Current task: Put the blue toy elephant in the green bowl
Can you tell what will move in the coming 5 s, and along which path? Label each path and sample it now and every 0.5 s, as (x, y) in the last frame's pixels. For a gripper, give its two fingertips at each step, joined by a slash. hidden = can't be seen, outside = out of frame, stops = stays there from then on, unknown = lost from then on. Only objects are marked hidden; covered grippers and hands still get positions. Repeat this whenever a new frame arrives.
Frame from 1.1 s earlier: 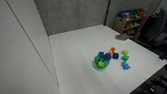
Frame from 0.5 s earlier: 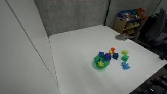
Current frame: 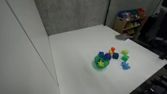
gripper: (163, 32)/(157, 43) (137, 34)/(128, 42) (126, 37)/(117, 41) (124, 43)/(115, 46) (129, 52)/(120, 55) (133, 59)/(125, 60) (132, 62)/(124, 63) (127, 63)/(119, 64) (127, 64)/(119, 65) (127, 63)/(119, 64) (129, 62)/(120, 63)

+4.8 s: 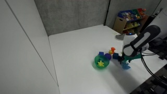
blue toy elephant: (126, 66) (125, 66) (124, 66) (122, 63) (118, 57) (111, 56) (104, 58) (101, 59) (99, 60) (98, 60) (98, 60)
gripper: (129, 62)/(121, 63) (128, 64)/(120, 64) (126, 64)/(121, 65) (123, 61)/(120, 62) (120, 54)/(116, 55) (113, 53)/(109, 53) (105, 55)/(102, 55) (104, 56)/(99, 57) (108, 53)/(100, 54) (115, 49)/(107, 50) (124, 45)/(116, 47)

